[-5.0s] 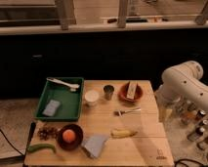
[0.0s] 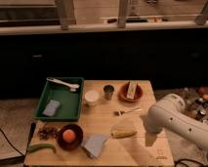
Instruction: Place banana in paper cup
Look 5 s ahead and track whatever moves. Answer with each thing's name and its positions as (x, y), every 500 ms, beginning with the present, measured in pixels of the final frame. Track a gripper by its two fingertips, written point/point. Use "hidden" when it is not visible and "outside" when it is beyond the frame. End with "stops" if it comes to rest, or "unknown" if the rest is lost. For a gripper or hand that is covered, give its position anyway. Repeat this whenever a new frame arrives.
robot's right gripper: (148, 144)/(142, 119) (144, 144)/(138, 119) (141, 144)/(136, 120) (139, 145)/(134, 122) (138, 147)/(132, 124) (136, 147)/(130, 124) (135, 148)/(129, 125) (134, 148)/(127, 126) (133, 149)/(126, 127) (132, 150)/(125, 127) (132, 151)/(124, 128)

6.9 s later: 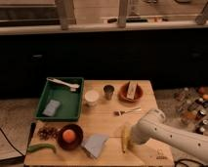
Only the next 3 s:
robot's right gripper: (132, 144)/(131, 140) (135, 136)/(134, 134) (135, 144)/(131, 130) (137, 148)/(127, 124) (136, 146)/(123, 123) (132, 147)/(119, 126) (130, 148)/(120, 132)

